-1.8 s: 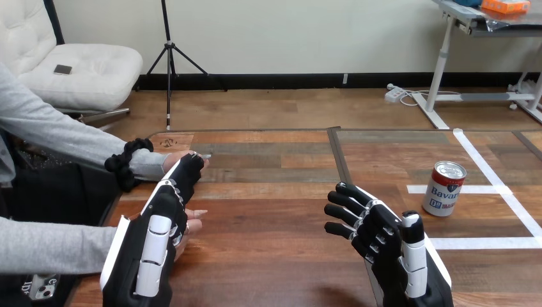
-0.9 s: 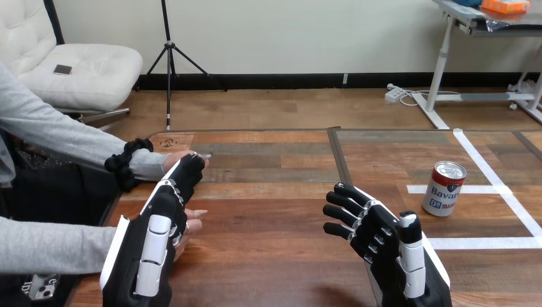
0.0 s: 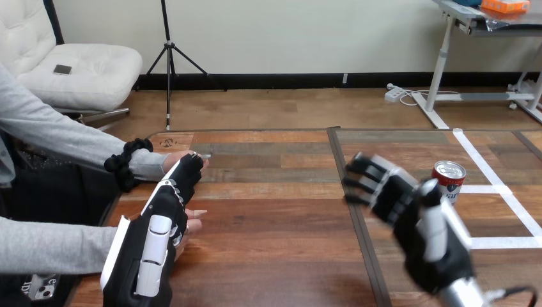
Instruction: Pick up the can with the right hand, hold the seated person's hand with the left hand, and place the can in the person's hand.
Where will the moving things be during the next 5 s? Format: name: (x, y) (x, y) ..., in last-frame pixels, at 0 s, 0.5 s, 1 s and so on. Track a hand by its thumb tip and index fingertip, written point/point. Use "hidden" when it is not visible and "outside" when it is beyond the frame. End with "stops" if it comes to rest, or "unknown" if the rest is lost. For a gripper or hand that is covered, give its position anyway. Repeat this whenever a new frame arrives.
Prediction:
right robot hand: (431, 184)/(354, 159) (458, 142)/(384, 119) (481, 101)/(410, 81) (490, 78)/(423, 65) (499, 58)/(437, 52) (507, 48)/(452, 48) (516, 38)/(468, 44) (517, 30)/(476, 43) (513, 25)/(479, 43) (500, 39)/(484, 55) (477, 53)/(488, 63)

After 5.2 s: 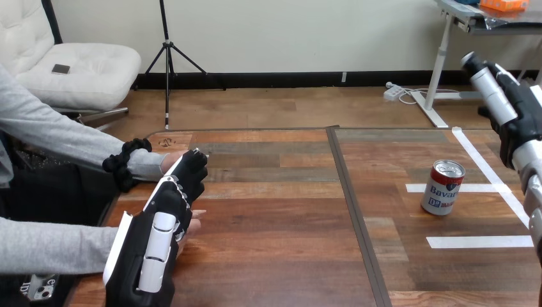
left robot hand: (171, 201)/(202, 153) (172, 202)/(203, 154) (173, 202)/(203, 154) (174, 202)/(202, 154) (174, 202)/(203, 155) (175, 202)/(203, 156) (176, 202)/(204, 157) (178, 203)/(206, 160) stops
right robot hand: (467, 58)/(489, 66) (448, 79)/(484, 72) (429, 106)/(480, 75) (418, 120)/(469, 81) (410, 135)/(455, 93) (410, 143)/(455, 101) (411, 154)/(455, 110) (411, 164)/(454, 115) (413, 171)/(454, 121) (416, 178)/(455, 128) (414, 174)/(454, 129)

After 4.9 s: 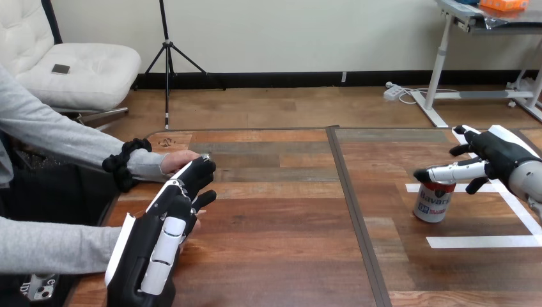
right robot hand: (415, 175)/(455, 129) (412, 171)/(451, 130) (408, 168)/(447, 132) (405, 165)/(443, 133) (405, 170)/(441, 135) (401, 176)/(435, 137) (400, 186)/(431, 140) (398, 192)/(426, 142) (401, 200)/(426, 146) (404, 210)/(425, 150) (410, 216)/(420, 161)

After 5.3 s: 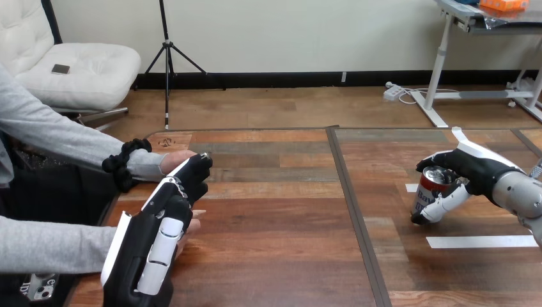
red and white Bavaria can: (433, 195) (431, 198) (429, 203) (430, 205) stops
left robot hand: (179, 204)/(207, 158) (176, 203)/(205, 157) (174, 202)/(203, 157) (172, 202)/(202, 157) (171, 202)/(202, 157) (170, 201)/(200, 157) (167, 201)/(197, 157) stops
right robot hand: (412, 219)/(418, 168) (412, 214)/(416, 171) (413, 208)/(416, 174) (415, 203)/(419, 175) (415, 202)/(422, 176) (415, 203)/(423, 177) (413, 204)/(422, 177) (411, 204)/(421, 177) (410, 202)/(420, 177) stops

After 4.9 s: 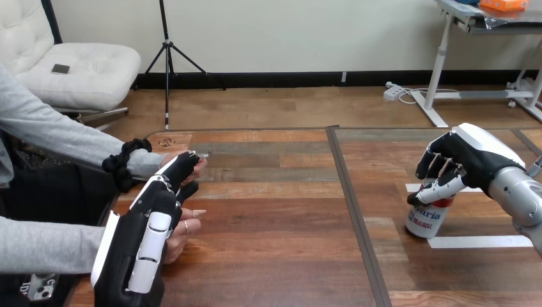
right robot hand: (408, 199)/(418, 176) (408, 198)/(417, 175) (408, 199)/(417, 176) (410, 206)/(419, 180) (409, 209)/(420, 184) (406, 211)/(419, 186) (405, 213)/(418, 186) (407, 217)/(418, 188) (410, 221)/(418, 190) (413, 228)/(420, 193) (416, 234)/(421, 196)

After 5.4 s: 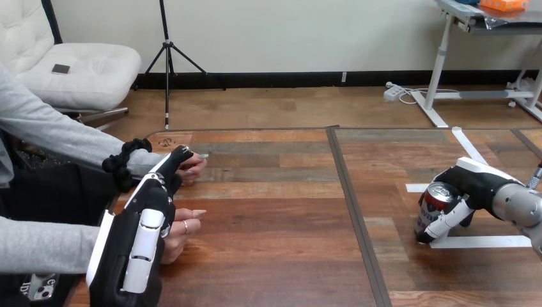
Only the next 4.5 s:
red and white Bavaria can: (436, 211) (435, 212) (434, 209) (433, 205) (433, 202) (433, 198) (432, 196) (432, 194) (428, 187) (418, 176)
left robot hand: (158, 195)/(188, 150) (158, 195)/(188, 150) (158, 195)/(188, 150) (158, 195)/(188, 149) (158, 195)/(189, 150) (158, 194)/(190, 150) (159, 194)/(191, 150) (159, 194)/(191, 150) (161, 194)/(191, 150) (173, 196)/(189, 152)
right robot hand: (418, 239)/(423, 198) (417, 233)/(422, 197) (414, 223)/(419, 194) (410, 216)/(418, 189) (408, 212)/(416, 186) (405, 208)/(414, 182) (405, 207)/(413, 180) (405, 205)/(412, 179) (402, 200)/(409, 172) (392, 193)/(397, 164)

